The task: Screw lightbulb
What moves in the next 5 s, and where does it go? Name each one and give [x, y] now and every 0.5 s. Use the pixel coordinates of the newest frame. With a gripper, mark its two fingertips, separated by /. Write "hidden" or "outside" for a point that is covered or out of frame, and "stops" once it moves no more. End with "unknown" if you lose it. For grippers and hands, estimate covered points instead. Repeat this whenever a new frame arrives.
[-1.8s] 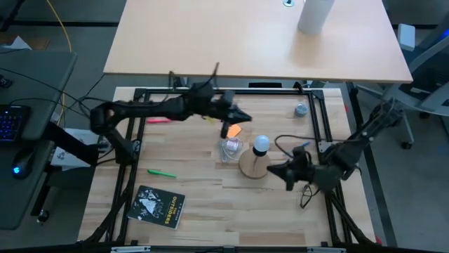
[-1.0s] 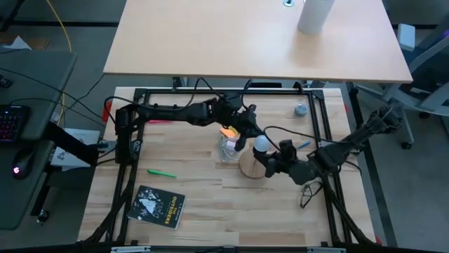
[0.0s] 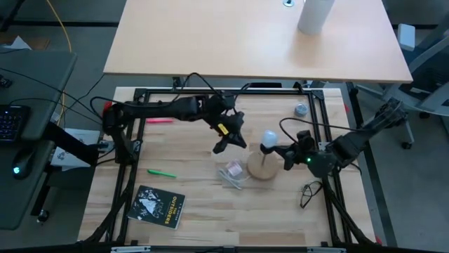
white light bulb: [269, 139] [273, 145] [273, 147] [273, 149] [274, 153] [272, 156] [268, 157] [264, 158] [254, 159] [232, 161] [227, 161]
lamp with round wooden base: [263, 163] [264, 164] [264, 164] [264, 164] [263, 171] [262, 172] [259, 173] [256, 174] [248, 175] [231, 177] [227, 178]
bundled power cord with tag: [234, 174] [234, 175] [234, 175] [234, 175] [247, 200] [252, 207] [250, 207] [248, 208] [242, 209] [230, 212] [227, 212]
robot's left gripper: [246, 147]/[246, 147] [253, 123]/[253, 123] [272, 138]/[272, 138] [274, 146]/[274, 146] [263, 165]/[263, 165] [240, 159]/[240, 159] [221, 174]/[221, 174] [207, 168]/[207, 168] [195, 154]/[195, 154] [196, 149]/[196, 149] [214, 130]/[214, 130]
robot's right gripper: [273, 147]/[273, 147] [275, 163]/[275, 163] [270, 159]/[270, 159] [270, 157]/[270, 157] [278, 150]/[278, 150] [287, 154]/[287, 154] [288, 175]/[288, 175] [280, 172]/[280, 172] [261, 174]/[261, 174] [250, 172]/[250, 172] [239, 163]/[239, 163]

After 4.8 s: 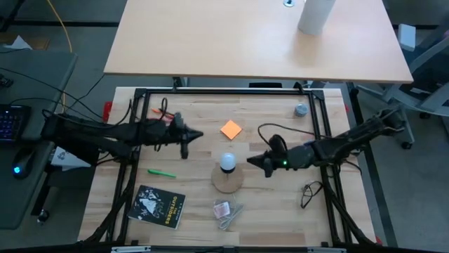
robot's left gripper: [203, 134]/[203, 134] [220, 131]/[220, 131] [227, 143]/[227, 143] [233, 148]/[233, 148] [231, 160]/[231, 160] [217, 159]/[217, 159] [220, 135]/[220, 135] [225, 143]/[225, 143] [230, 147]/[230, 147] [227, 155]/[227, 155] [211, 160]/[211, 160]
robot's right gripper: [247, 160]/[247, 160] [235, 174]/[235, 174] [225, 176]/[225, 176] [222, 172]/[222, 172] [230, 171]/[230, 171] [250, 154]/[250, 154] [251, 162]/[251, 162] [225, 178]/[225, 178] [224, 174]/[224, 174] [229, 170]/[229, 170] [244, 155]/[244, 155]

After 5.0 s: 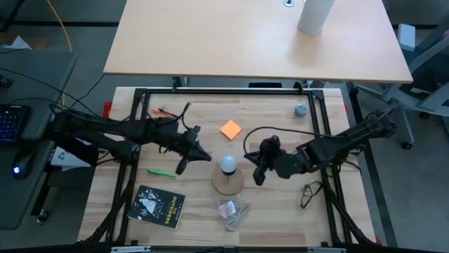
robot's left gripper: [211, 160]/[211, 160] [218, 134]/[218, 134] [229, 145]/[229, 145] [226, 158]/[226, 158] [205, 165]/[205, 165] [216, 137]/[216, 137] [231, 146]/[231, 146] [219, 160]/[219, 160] [199, 141]/[199, 141] [230, 142]/[230, 142] [225, 159]/[225, 159]
robot's right gripper: [244, 155]/[244, 155] [245, 170]/[245, 170] [228, 177]/[228, 177] [230, 174]/[230, 174] [247, 161]/[247, 161] [243, 172]/[243, 172] [225, 179]/[225, 179] [240, 167]/[240, 167] [256, 158]/[256, 158] [231, 179]/[231, 179] [230, 174]/[230, 174]

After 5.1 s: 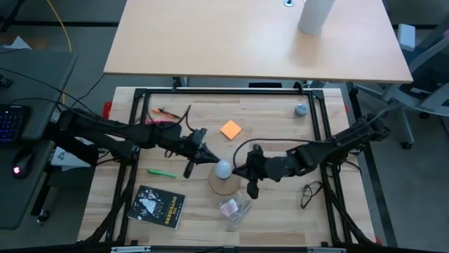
bundled power cord with tag: [234, 211] [237, 209] [238, 207] [238, 207] [241, 206] [251, 201] [252, 200] [252, 199] [252, 196] [253, 194] [253, 192]
robot's left gripper: [220, 161]/[220, 161] [194, 147]/[194, 147] [213, 140]/[213, 140] [221, 152]/[221, 152] [221, 156]/[221, 156] [203, 168]/[203, 168] [203, 141]/[203, 141] [228, 151]/[228, 151] [219, 166]/[219, 166] [194, 165]/[194, 165] [196, 158]/[196, 158]
robot's right gripper: [232, 172]/[232, 172] [250, 155]/[250, 155] [231, 176]/[231, 176] [221, 178]/[221, 178] [223, 173]/[223, 173] [238, 157]/[238, 157] [241, 165]/[241, 165] [226, 178]/[226, 178] [229, 176]/[229, 176] [238, 164]/[238, 164] [234, 168]/[234, 168]

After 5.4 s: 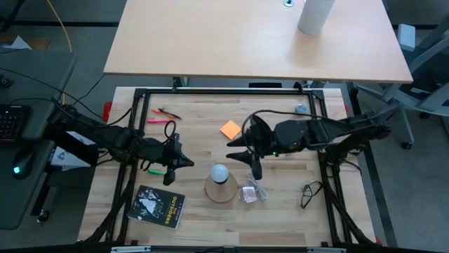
robot's left gripper: [194, 164]/[194, 164] [194, 166]/[194, 166] [204, 181]/[204, 181] [210, 192]/[210, 192] [211, 194]/[211, 194] [211, 194]/[211, 194] [212, 194]/[212, 194] [212, 193]/[212, 193] [216, 192]/[216, 192] stops
robot's right gripper: [227, 155]/[227, 146] [224, 176]/[222, 156] [220, 181]/[217, 161] [217, 179]/[215, 159] [216, 181]/[214, 162] [212, 177]/[211, 162] [215, 175]/[214, 161] [217, 174]/[217, 160] [217, 178]/[217, 164] [216, 178]/[217, 165] [218, 185]/[219, 164]

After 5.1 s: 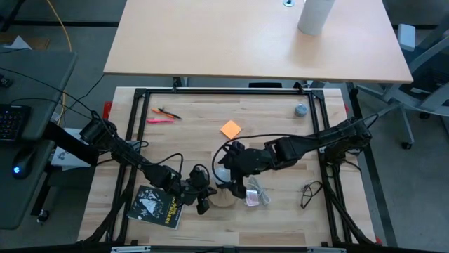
robot's left gripper: [216, 192]/[216, 192] [211, 188]/[211, 188] [203, 177]/[203, 177] [199, 156]/[199, 156] [209, 146]/[209, 146] [225, 158]/[225, 158] [223, 165]/[223, 165] [219, 163]/[219, 163] [225, 160]/[225, 160] [228, 164]/[228, 164] [226, 174]/[226, 174]
robot's right gripper: [218, 185]/[219, 163] [224, 176]/[224, 153] [225, 172]/[225, 148] [244, 208]/[243, 185] [258, 240]/[258, 224] [244, 212]/[244, 211] [235, 203]/[235, 203] [224, 202]/[224, 202] [220, 197]/[220, 197] [218, 188]/[218, 188] [220, 186]/[220, 186]

